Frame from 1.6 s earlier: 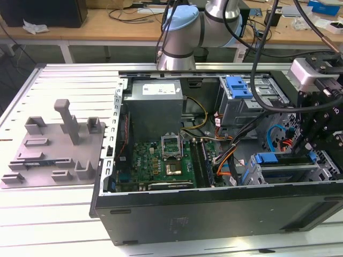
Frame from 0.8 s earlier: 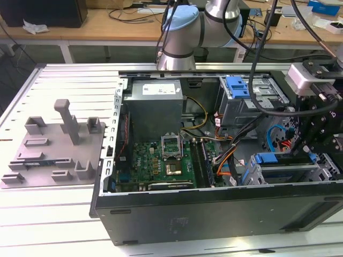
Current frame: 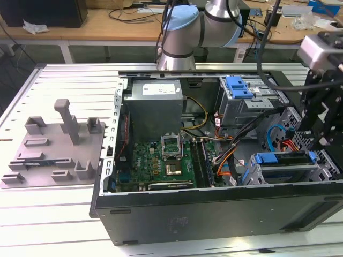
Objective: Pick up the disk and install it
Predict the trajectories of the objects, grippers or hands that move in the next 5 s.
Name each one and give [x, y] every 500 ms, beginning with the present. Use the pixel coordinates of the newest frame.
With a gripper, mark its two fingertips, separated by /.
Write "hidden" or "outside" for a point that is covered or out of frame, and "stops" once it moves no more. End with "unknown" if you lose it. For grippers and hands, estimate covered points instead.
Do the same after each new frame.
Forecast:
gripper: [308, 132]/[320, 150] [310, 129]/[322, 146] [310, 129]/[322, 146] [310, 129]/[322, 146] [307, 125]/[319, 141] [305, 124]/[318, 138] [303, 122]/[315, 136] [299, 123]/[311, 135] [297, 126]/[305, 134] [296, 128]/[304, 135] [296, 129]/[303, 136]

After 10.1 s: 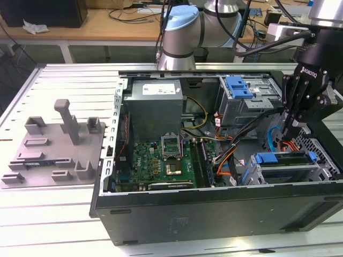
gripper: [293, 136]/[295, 138] [293, 136]/[295, 138] [294, 136]/[295, 138] [295, 136]/[296, 138] [295, 140]/[297, 142] [295, 143]/[296, 145] [295, 143]/[296, 146] [295, 144]/[297, 147] stops

